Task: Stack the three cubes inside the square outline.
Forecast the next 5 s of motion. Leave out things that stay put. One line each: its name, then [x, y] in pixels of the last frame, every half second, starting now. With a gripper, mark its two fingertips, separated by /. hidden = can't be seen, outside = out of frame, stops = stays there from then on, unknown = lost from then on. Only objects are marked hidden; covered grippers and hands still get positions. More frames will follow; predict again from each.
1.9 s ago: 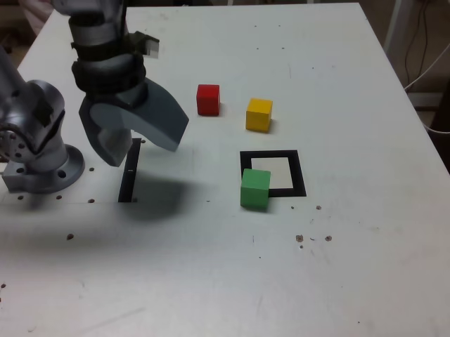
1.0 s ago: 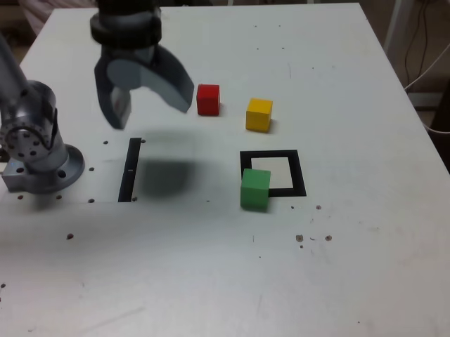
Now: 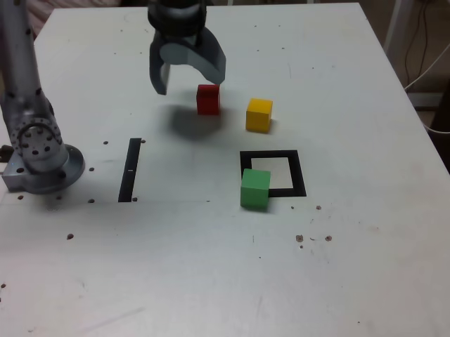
red cube: [208, 100] [208, 100] [208, 100] [208, 100] [202, 99] [194, 96] [191, 85] [206, 82] [242, 125] [255, 136] [263, 146]
gripper: [220, 95]/[168, 86] [222, 102]/[173, 92] [231, 110]/[187, 99] [221, 107]/[189, 99] [207, 104]/[187, 98] [199, 102]/[188, 98] [190, 86]/[180, 83] [209, 86]/[197, 83] [248, 129]/[236, 126] [259, 139]/[247, 137] [270, 152]/[258, 149]

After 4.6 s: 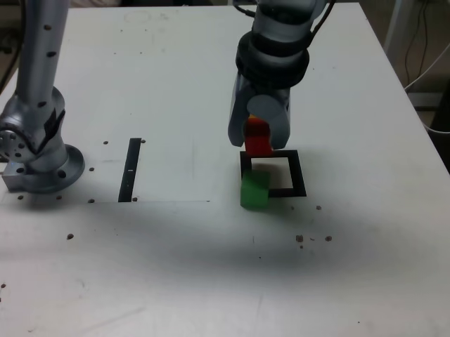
red cube: [257, 138] [265, 148] [272, 157] [273, 162] [270, 163] [267, 165] stops
gripper: [260, 140]/[248, 137] [272, 154]/[260, 152] [276, 162]/[265, 159] [300, 162]/[263, 155] [311, 171]/[251, 157] [298, 133]/[237, 122] [287, 108]/[230, 96] [292, 122]/[240, 109] [273, 124]/[248, 118] [259, 122]/[246, 118] [256, 117]/[247, 115]

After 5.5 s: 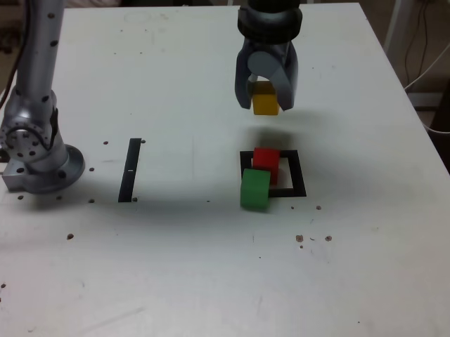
yellow cube: [265, 98] [262, 113] [264, 130] [257, 144] [262, 143] [262, 144] stops
gripper: [269, 105]/[259, 103] [264, 111]/[253, 109] [262, 137]/[251, 135] [259, 149]/[248, 147] [265, 151]/[254, 149] [273, 154]/[256, 150] [276, 156]/[253, 150] [293, 159]/[250, 148] [310, 161]/[249, 145] [308, 154]/[245, 139] [282, 161]/[213, 146]

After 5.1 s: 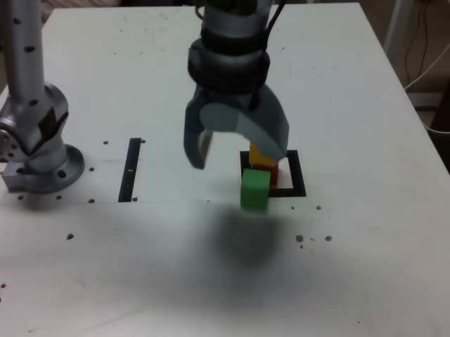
green cube: [255, 188] [255, 188] [255, 188] [255, 188] [255, 188] [255, 188] [247, 188] [240, 170] [232, 124] [255, 116] [261, 119]
gripper: [277, 171]/[208, 155] [279, 205]/[214, 186] [281, 218]/[220, 199] [284, 213]/[225, 195] [285, 215]/[232, 197] [274, 208]/[232, 194] [256, 203]/[233, 196] [239, 187]/[221, 181] [225, 139]/[205, 134] [266, 132]/[248, 127] [271, 135]/[253, 130]

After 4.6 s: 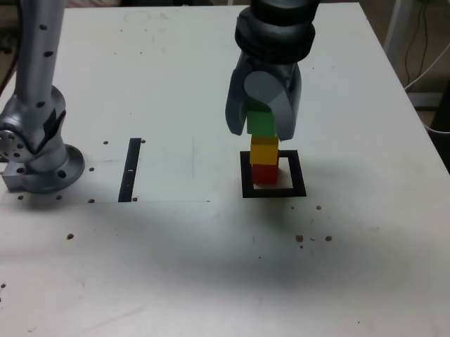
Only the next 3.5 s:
green cube: [261, 117] [261, 119] [261, 122] [262, 123] [262, 125] [268, 127] stops
gripper: [268, 133]/[250, 128] [267, 137]/[249, 131] [270, 139]/[250, 132] [276, 140]/[252, 133] [282, 147]/[250, 137] [313, 156]/[249, 137] [310, 140]/[243, 126] [272, 114]/[204, 105]

